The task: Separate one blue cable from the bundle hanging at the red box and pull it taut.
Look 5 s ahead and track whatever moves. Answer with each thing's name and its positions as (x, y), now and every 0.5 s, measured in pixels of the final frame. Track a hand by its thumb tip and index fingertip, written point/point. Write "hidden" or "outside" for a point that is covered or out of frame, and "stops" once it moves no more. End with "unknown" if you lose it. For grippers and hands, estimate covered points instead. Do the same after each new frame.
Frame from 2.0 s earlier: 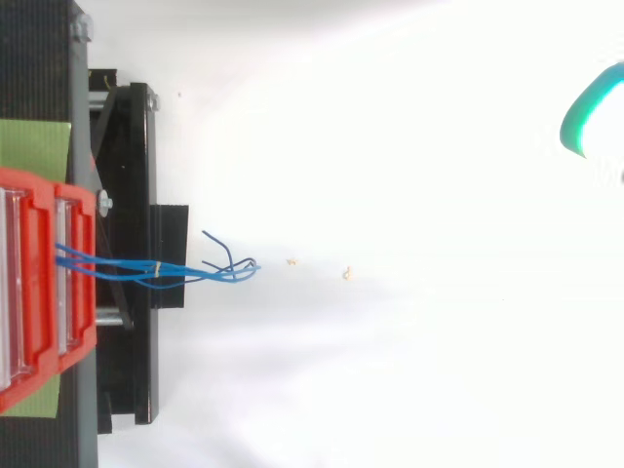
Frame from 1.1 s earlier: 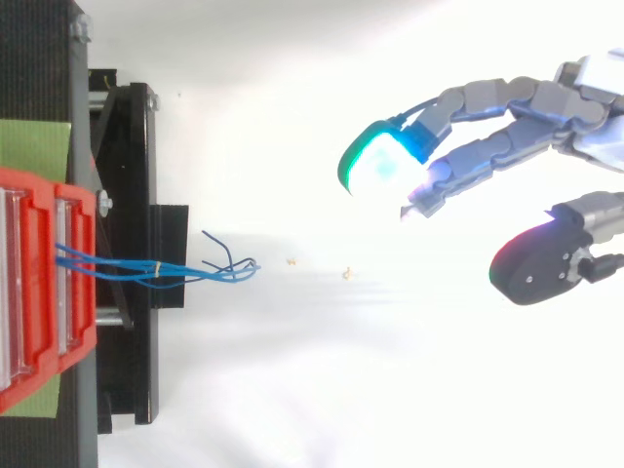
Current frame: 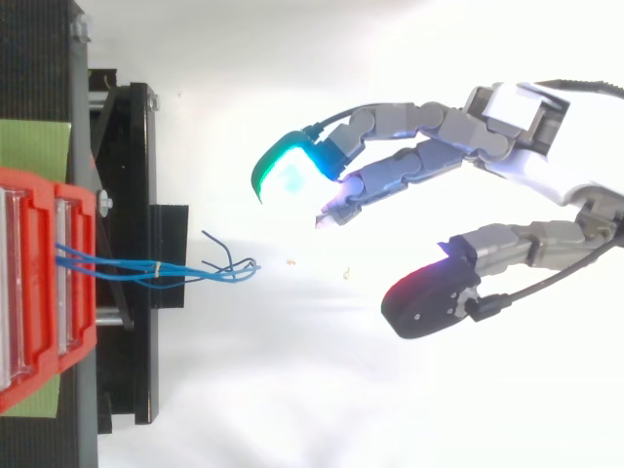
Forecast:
blue cable: (171, 267) (171, 267) (171, 267) (168, 268) (154, 274) (141, 281) (161, 274) (174, 266) (180, 259) (181, 253) (183, 246)
blue cable: (166, 265) (166, 265) (166, 265) (163, 266) (150, 271) (138, 277) (158, 271) (171, 264) (176, 257) (178, 250) (179, 244)
blue cable: (168, 275) (168, 275) (168, 275) (165, 276) (152, 281) (139, 288) (159, 280) (171, 271) (177, 264) (178, 258) (179, 253)
small yellow band: (157, 269) (157, 269) (157, 269) (156, 270) (151, 275) (137, 281) (151, 274) (160, 264) (164, 257) (163, 251) (163, 246)
robot hand with glowing fingertips: (379, 312)/(269, 213) (379, 323)/(270, 224) (337, 316)/(254, 245) (282, 313)/(217, 259) (246, 333)/(177, 275) (220, 342)/(153, 297) (203, 358)/(133, 308) (207, 361)/(142, 311) (208, 350)/(150, 305) (208, 330)/(156, 293) (207, 309)/(162, 280)

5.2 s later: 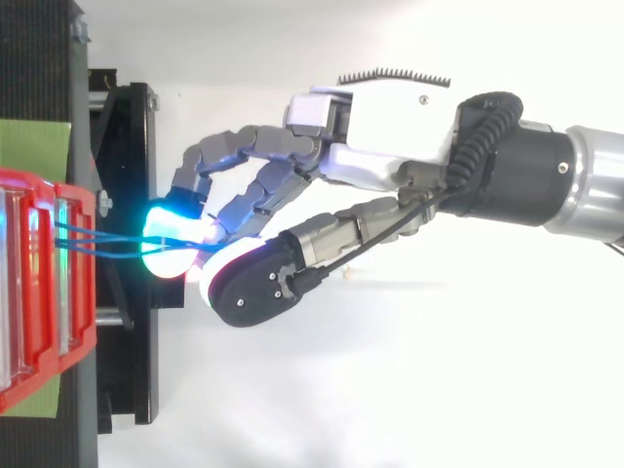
blue cable: (183, 244) (189, 238) (195, 233) (201, 236) (207, 243) (208, 243) (209, 242) (209, 239) stops
blue cable: (179, 242) (184, 237) (190, 231) (196, 236) (201, 243) stops
blue cable: (179, 251) (184, 246) (190, 241) (196, 249) (202, 258) (204, 260) (205, 264) (206, 264) (205, 270) (202, 281) (197, 280)
small yellow band: (163, 244) (165, 240) (170, 235) (182, 240) (198, 247) (213, 249) (222, 246) (225, 240) hidden hidden hidden
robot hand with glowing fingertips: (207, 301)/(165, 275) (205, 288)/(174, 272) (199, 264)/(182, 269) (202, 259)/(192, 274) (217, 289)/(204, 283) (224, 303)/(211, 285) (226, 301)/(214, 287) (224, 293)/(215, 284) (228, 294)/(215, 281) (236, 303)/(216, 281) (224, 281)/(218, 279)

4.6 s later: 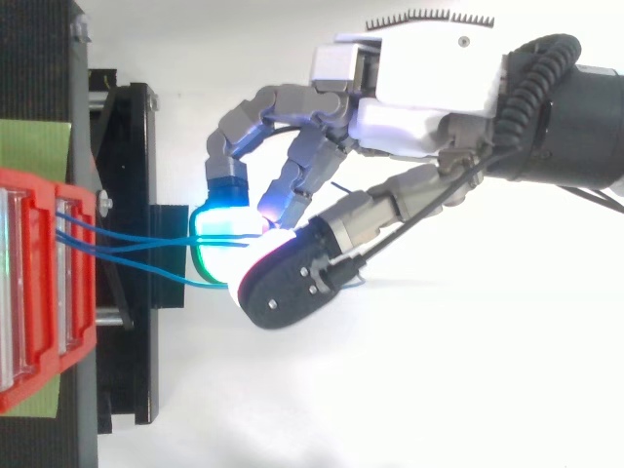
blue cable: (202, 243) (200, 241) (200, 244) (200, 247) (198, 249) (193, 255) (188, 258) (186, 257) (189, 254) stops
blue cable: (201, 283) (196, 280) (192, 280) (189, 281) (186, 280) (184, 278) stops
robot hand with glowing fingertips: (238, 304)/(216, 281) (221, 276)/(218, 279) (223, 278)/(218, 278) (237, 302)/(218, 279) (228, 290)/(217, 280) (224, 287)/(216, 281) (246, 315)/(222, 283) (245, 302)/(228, 283) (219, 258)/(227, 280) (219, 258)/(226, 278) (220, 253)/(226, 273)

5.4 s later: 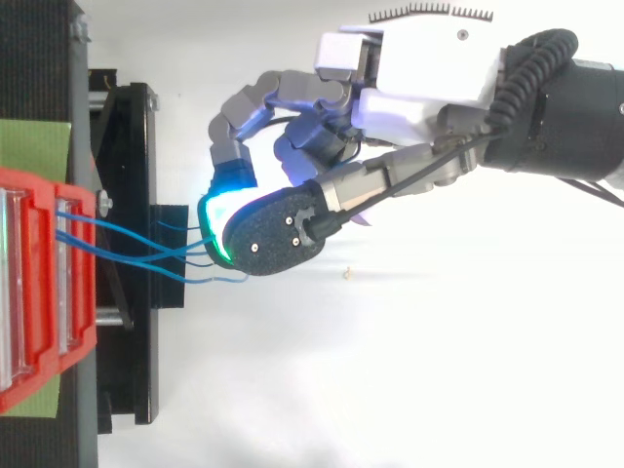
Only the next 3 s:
blue cable: (218, 237) (215, 247) (207, 253) (217, 255) (229, 255) (223, 255) (217, 255)
blue cable: (189, 252) (189, 252) (192, 247) (196, 240) (193, 245) (187, 259) (180, 272)
blue cable: (181, 279) (180, 282) (173, 298) (156, 335) (149, 340) (155, 311) (160, 282)
robot hand with glowing fingertips: (224, 248)/(230, 268) (227, 261)/(233, 273) (272, 263)/(276, 268) (356, 258)/(356, 259) (392, 256)/(389, 258) (386, 258)/(381, 260) (381, 260)/(373, 263)

